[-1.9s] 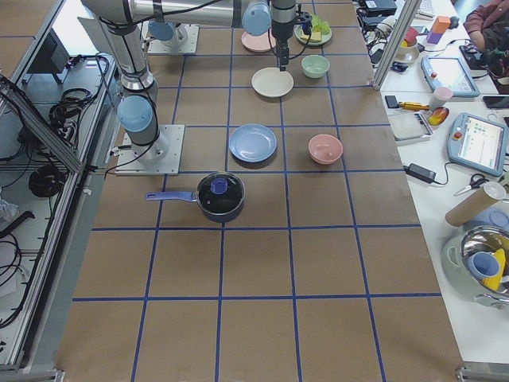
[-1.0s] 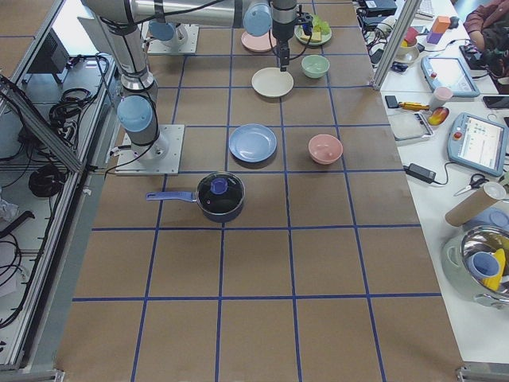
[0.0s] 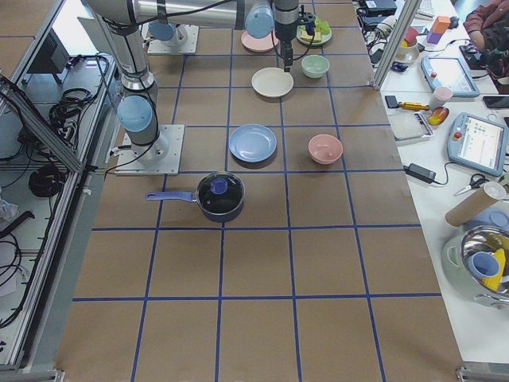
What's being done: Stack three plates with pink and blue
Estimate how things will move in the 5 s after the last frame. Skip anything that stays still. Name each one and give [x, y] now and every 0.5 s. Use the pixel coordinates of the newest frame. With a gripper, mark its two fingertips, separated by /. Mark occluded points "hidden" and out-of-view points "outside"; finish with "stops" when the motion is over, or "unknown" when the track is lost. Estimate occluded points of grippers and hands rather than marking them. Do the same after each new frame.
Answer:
pink plate: [259, 40] [259, 40] [259, 40] [259, 40] [259, 40] [259, 40] [259, 40] [262, 39] [266, 38] [267, 52] [268, 66]
robot's left gripper: outside outside outside [261, 5]/[262, 15] [257, 30]/[258, 40] [256, 42]/[257, 51] [258, 49]/[258, 51] [261, 48]/[261, 49] [266, 46]/[266, 47] [271, 59]/[272, 59] [272, 78]/[272, 78]
robot's right gripper: [284, 56]/[287, 71] [284, 55]/[287, 70] [285, 53]/[288, 68] [283, 51]/[285, 66] [279, 51]/[283, 66] [280, 63]/[285, 79] [278, 89]/[283, 106] [270, 113]/[276, 131] [261, 134]/[268, 153] [255, 146]/[260, 163] [256, 148]/[259, 164]

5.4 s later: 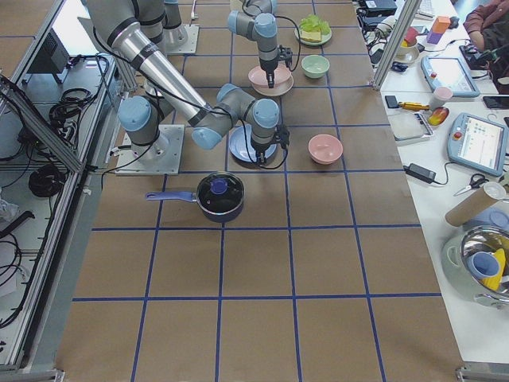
blue plate: [253, 142] [253, 142] [253, 142] [253, 142] [253, 142] [253, 142] [253, 142] [253, 142] [254, 142] [256, 137] [258, 126]
robot's left gripper: [272, 84]/[272, 85] [273, 86]/[274, 87] [277, 77]/[279, 87] [286, 50]/[290, 64] [288, 8]/[293, 20] outside outside stops
robot's right gripper: [257, 149]/[259, 163] [262, 156]/[263, 168] [263, 158]/[263, 168] [262, 156]/[262, 167] [259, 156]/[260, 166] [259, 157]/[260, 165] [257, 157]/[258, 165] [256, 159]/[257, 164] [257, 162]/[257, 162] [259, 160]/[259, 161] [258, 151]/[258, 152]

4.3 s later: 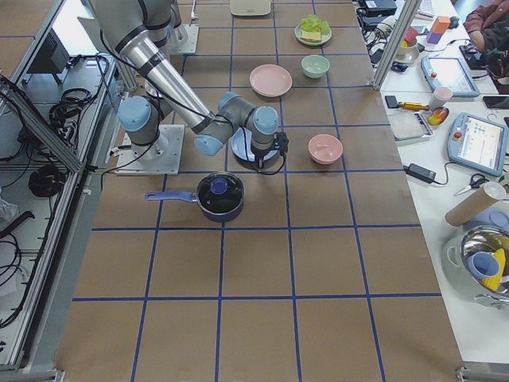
blue plate: [255, 142] [257, 131] [259, 119] [263, 106] [270, 91] [273, 79] stops
robot's right gripper: [258, 161]/[258, 162] [259, 157]/[259, 158] [259, 141]/[259, 142] [263, 121]/[263, 122] [267, 105]/[267, 106] [268, 93]/[268, 93] [264, 87]/[264, 88] [266, 88]/[266, 88] [266, 88]/[266, 89] [272, 80]/[268, 90] [283, 65]/[279, 82]

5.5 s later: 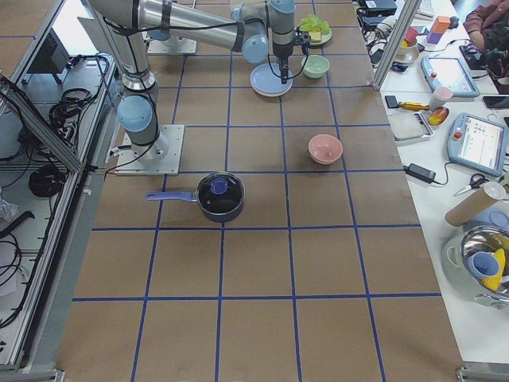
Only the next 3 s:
robot's right gripper: [283, 65]/[284, 82] [273, 72]/[276, 88] [270, 57]/[272, 74] [271, 40]/[273, 58] stops

